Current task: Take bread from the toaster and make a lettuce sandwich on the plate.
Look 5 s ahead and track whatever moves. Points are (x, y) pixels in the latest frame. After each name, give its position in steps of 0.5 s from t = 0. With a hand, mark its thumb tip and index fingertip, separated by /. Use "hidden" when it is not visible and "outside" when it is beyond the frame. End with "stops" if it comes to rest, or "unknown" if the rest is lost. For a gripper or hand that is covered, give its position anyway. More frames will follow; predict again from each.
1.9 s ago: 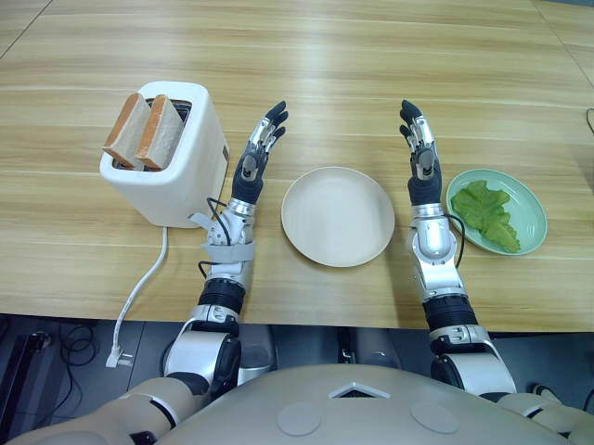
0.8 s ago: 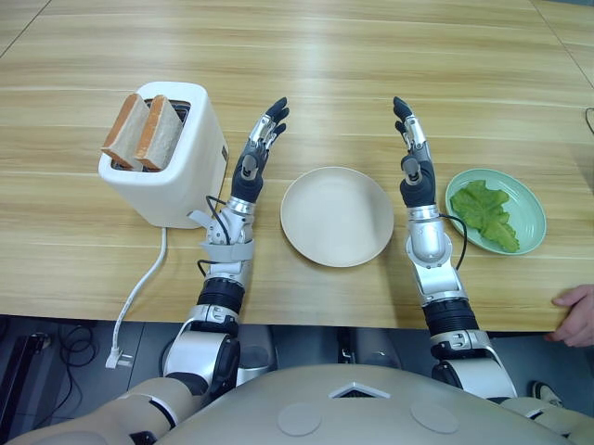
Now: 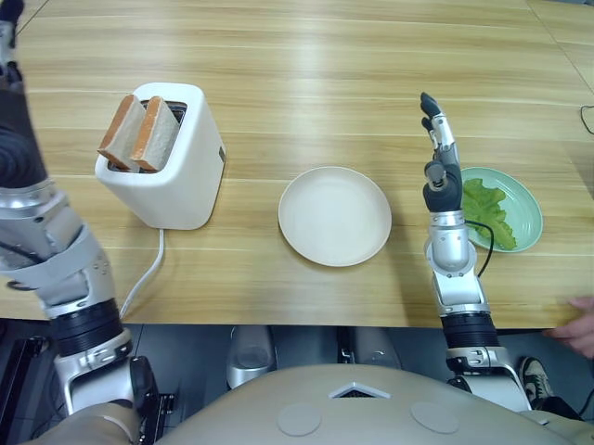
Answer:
white bread slice: (130, 135) (130, 135) (130, 135) (130, 135) (132, 135) (131, 132) (111, 104) (139, 75) (180, 47) (233, 85) (288, 139)
left robot hand: (0, 148)/(11, 0) (74, 159)/(52, 68) (126, 162)/(84, 107) (138, 155)/(100, 108) (132, 149)/(114, 128) (126, 141)/(112, 126) (90, 92)/(65, 82) (108, 48)/(84, 43) (142, 8)/(122, 7) (209, 50)/(194, 43) (285, 111)/(274, 98)
right robot hand: (433, 172)/(423, 93) (444, 167)/(435, 86) (450, 164)/(443, 83) (448, 164)/(440, 84) (448, 165)/(440, 86) (447, 165)/(439, 89) (444, 165)/(438, 91) (454, 162)/(452, 90) (468, 158)/(470, 89) (474, 172)/(486, 116) (478, 190)/(501, 150)

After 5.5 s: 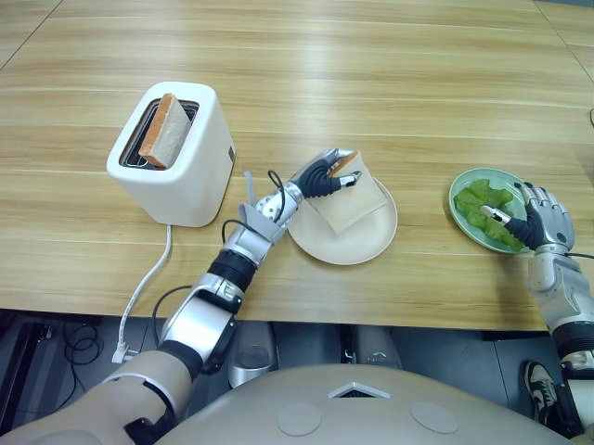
white bread slice: (343, 193) (338, 209) (336, 221) (332, 220) (334, 220) (339, 223) stops
green lettuce leaf: (487, 212) (487, 211) (497, 208) (508, 199) (508, 168) (451, 154) (394, 165) (336, 195) (326, 209) (320, 218) (320, 217)
left robot hand: (360, 173)/(354, 152) (359, 195)/(356, 175) (365, 200)/(362, 185) (362, 197)/(359, 177) (363, 202)/(365, 172) (366, 201)/(372, 161) (336, 120)/(343, 52) (192, 98)/(190, 2) (154, 134)/(140, 64) (137, 155)/(118, 108) (152, 153)/(135, 127)
right robot hand: (482, 209)/(516, 184) (473, 219)/(501, 197) (489, 219)/(500, 204) (501, 207)/(507, 195) (508, 179)/(512, 162) (451, 166)/(455, 147) (398, 175)/(397, 155) (343, 201)/(338, 184) (327, 222)/(327, 182) (316, 237)/(318, 181) (311, 242)/(312, 180)

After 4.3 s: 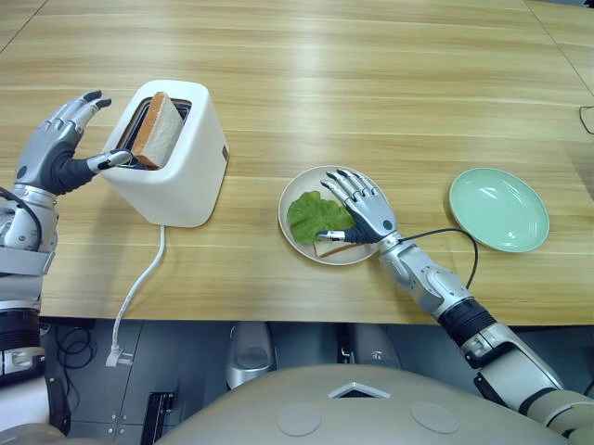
white bread slice: (159, 133) (160, 128) (163, 125) (163, 125) (158, 127) (153, 129) (151, 130) (149, 120) (155, 99) (219, 129) (283, 160)
left robot hand: (131, 156)/(110, 101) (146, 154)/(128, 120) (156, 152)/(139, 127) (157, 149)/(140, 126) (159, 150)/(136, 128) (163, 152)/(133, 131) (165, 150)/(133, 132) (145, 132)/(125, 120) (131, 101)/(111, 92) (198, 125)/(183, 114) (266, 148)/(254, 135)
right robot hand: (317, 235)/(321, 182) (313, 240)/(314, 180) (310, 242)/(312, 179) (310, 242)/(312, 180) (310, 244)/(312, 181) (310, 246)/(313, 183) (310, 246)/(312, 183) (310, 247)/(313, 184) (320, 241)/(324, 178) (368, 212)/(383, 145) (417, 182)/(441, 112)

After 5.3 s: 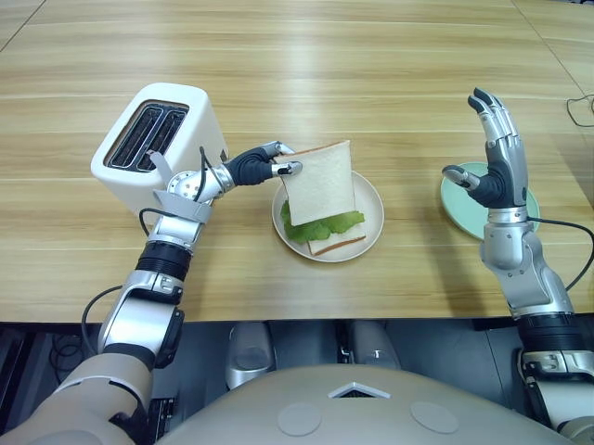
white bread slice: (332, 226) (332, 226) (339, 227) (340, 228) (341, 228) (342, 229) (346, 227) (346, 226) (342, 217) (338, 186) (338, 179)
white bread slice: (317, 183) (329, 197) (337, 214) (337, 216) (338, 217) (338, 219) (343, 214) (341, 212) (338, 203) (336, 173) (336, 166)
green lettuce leaf: (316, 217) (319, 217) (325, 219) (326, 219) (328, 220) (329, 221) (332, 219) (330, 218) (326, 210) (325, 181) (326, 173)
beige plate: (328, 214) (329, 214) (333, 214) (334, 216) (336, 218) (337, 220) (340, 219) (338, 218) (336, 209) (334, 177) (335, 171)
mint green plate: (489, 204) (493, 205) (497, 209) (496, 211) (495, 214) (495, 217) (504, 218) (503, 214) (498, 211) stops
left robot hand: (302, 167)/(294, 153) (316, 179)/(309, 168) (322, 197)/(315, 187) (319, 173)/(311, 157) (316, 148)/(308, 126) (313, 123)/(304, 95) (309, 174)/(309, 163) (291, 290)/(299, 288) (291, 279)/(298, 276) (280, 205)/(286, 195) (278, 172)/(291, 149)
right robot hand: (444, 171)/(470, 98) (388, 221)/(379, 155) (363, 256)/(340, 195) (357, 261)/(337, 206) (352, 267)/(334, 218) (346, 273)/(330, 230) (389, 252)/(357, 188) (368, 303)/(354, 283) (354, 293)/(347, 284) (352, 233)/(351, 223) (344, 195)/(357, 183)

